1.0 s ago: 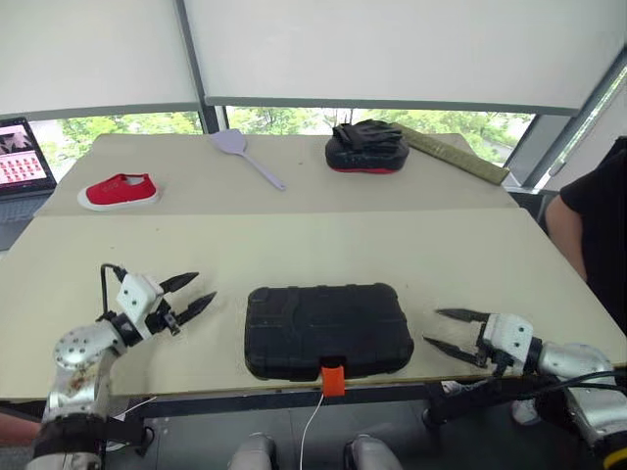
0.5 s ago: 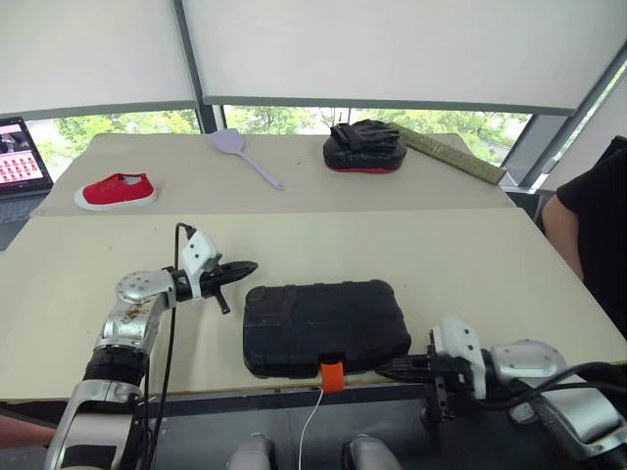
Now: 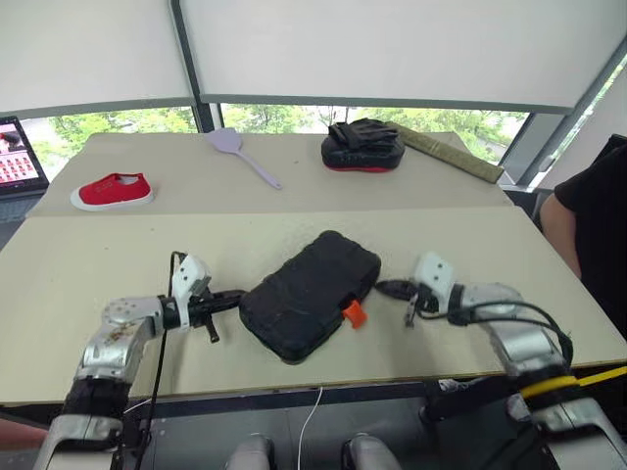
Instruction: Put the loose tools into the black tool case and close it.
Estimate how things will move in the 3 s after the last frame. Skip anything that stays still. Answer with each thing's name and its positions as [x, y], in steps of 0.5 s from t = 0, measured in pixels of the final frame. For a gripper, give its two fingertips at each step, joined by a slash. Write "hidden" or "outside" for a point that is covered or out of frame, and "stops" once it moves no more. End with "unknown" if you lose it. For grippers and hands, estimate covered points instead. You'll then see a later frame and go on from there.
left gripper: [246, 292]/[246, 296] [287, 267]/[288, 270] [317, 285]/[317, 288] [322, 291]/[322, 294] [321, 292]/[321, 295] [320, 292]/[320, 296] [298, 289]/[306, 307]
right gripper: [375, 284]/[375, 287] [392, 299]/[392, 301] [367, 316]/[367, 319] [352, 320]/[352, 324] [351, 314]/[351, 318] [352, 307]/[352, 311] [376, 296]/[371, 310]

